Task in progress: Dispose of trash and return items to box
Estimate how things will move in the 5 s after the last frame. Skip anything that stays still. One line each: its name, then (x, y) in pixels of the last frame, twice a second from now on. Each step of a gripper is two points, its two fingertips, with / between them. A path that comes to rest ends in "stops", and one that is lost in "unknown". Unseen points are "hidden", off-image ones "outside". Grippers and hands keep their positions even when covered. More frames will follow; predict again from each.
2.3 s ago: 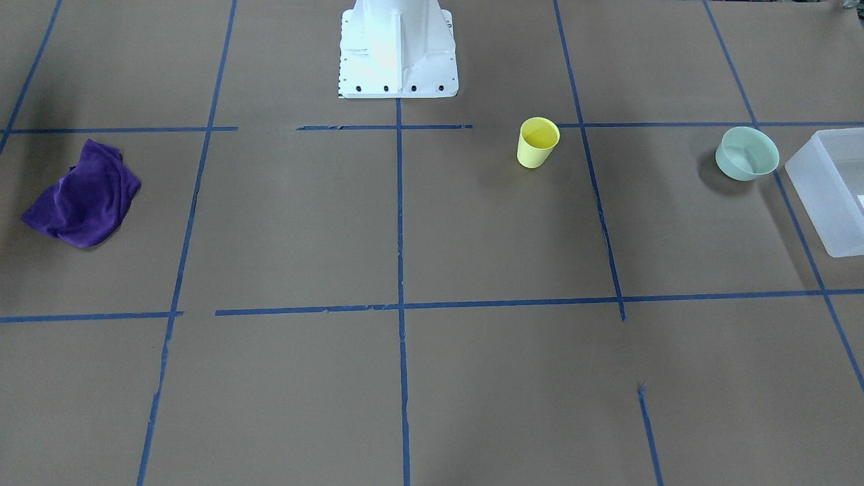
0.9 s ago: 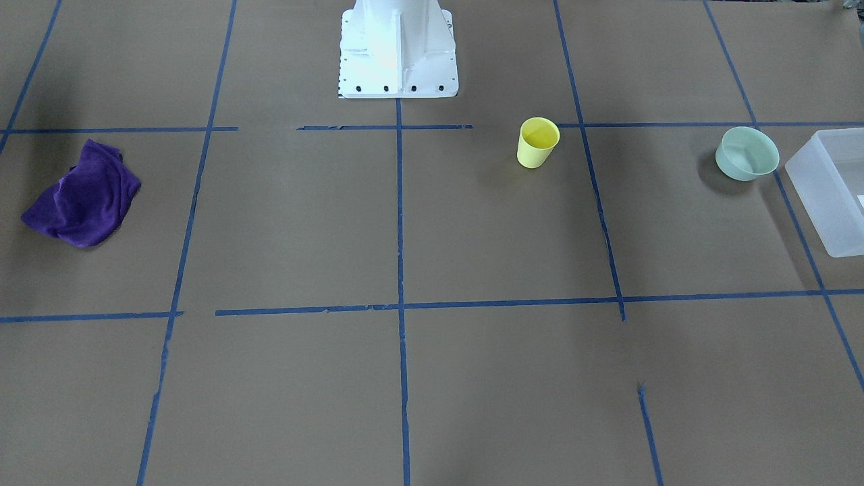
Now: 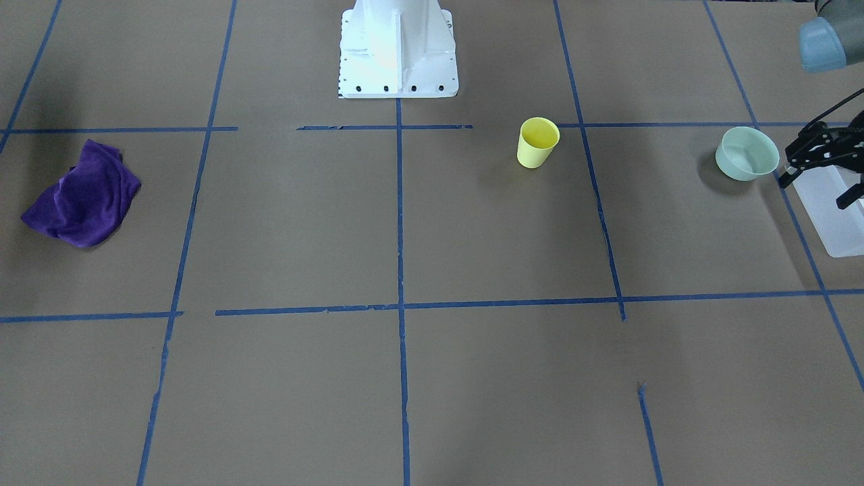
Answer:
yellow cup: (537, 142) (537, 142) (537, 142) (537, 142) (538, 143) (538, 146) (585, 148) (667, 149) (725, 150) hidden hidden
robot's left gripper: (834, 205)/(780, 186) (708, 188)/(662, 178) (614, 151)/(573, 144) (583, 131)/(543, 129) (582, 140)/(542, 139) (573, 151)/(543, 152) (553, 145)/(551, 145) (610, 141)/(608, 140) (810, 163)/(808, 163) outside outside

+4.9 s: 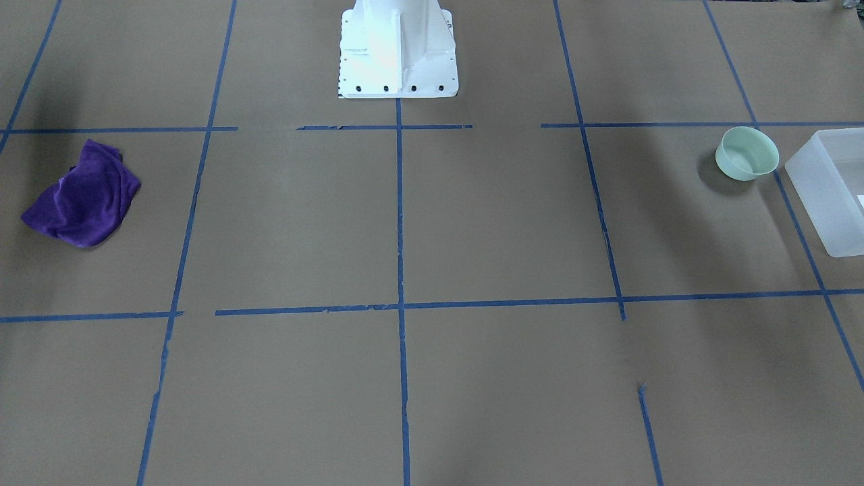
robot's left gripper: outside outside outside outside outside outside outside/(857, 186) (846, 201)/(807, 193) (835, 204)/(793, 196) (813, 205)/(772, 199) (800, 202)/(758, 198)
robot's right gripper: outside outside outside outside (39, 190)/outside (75, 189)/(27, 189) (90, 193)/(46, 190) (81, 192)/(72, 192) outside outside outside

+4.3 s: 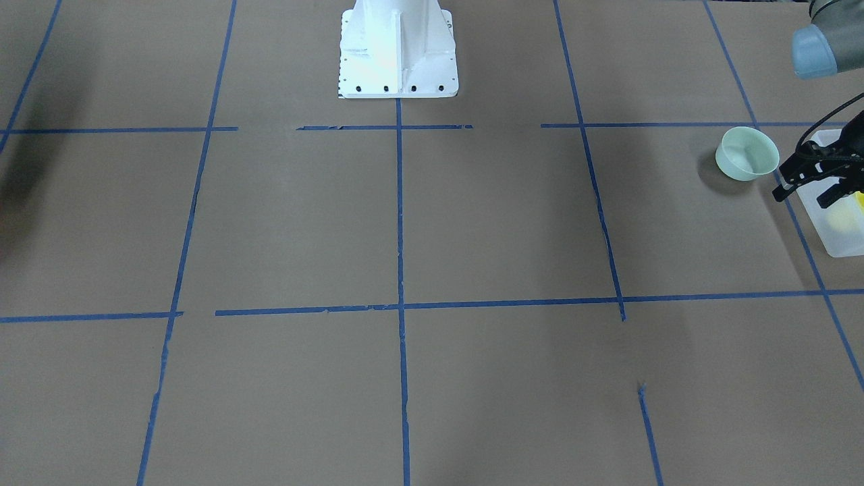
pale green bowl: (747, 153) (747, 153) (747, 153) (747, 153) (747, 153) (744, 154) (742, 155) (781, 163) (836, 175) hidden hidden
robot's left gripper: (819, 204)/(777, 198) (808, 204)/(767, 199) (774, 183)/(733, 181) (788, 152)/(749, 157) (771, 160)/(733, 163) (740, 158)/(705, 162) (720, 159)/(701, 161) (709, 161)/(707, 161) (830, 178)/(828, 178) outside outside

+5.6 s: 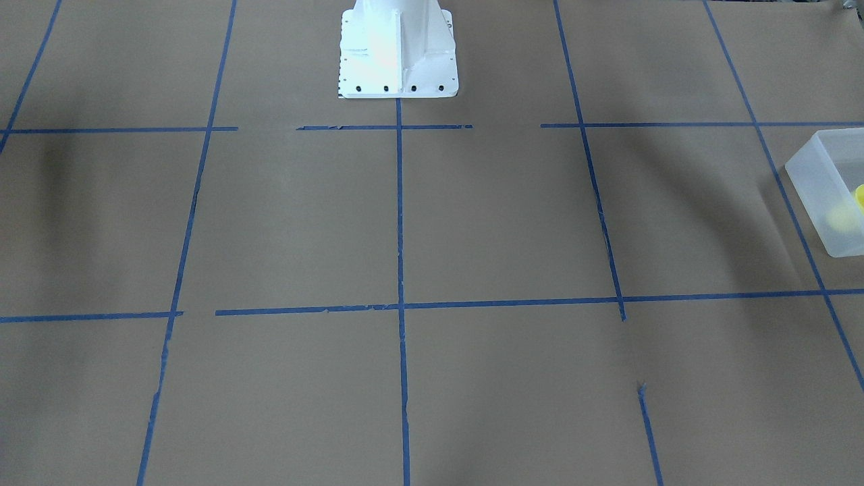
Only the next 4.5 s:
robot's left gripper: outside outside outside outside/(850, 162) outside/(848, 157) outside/(846, 157) outside/(863, 144) outside outside outside

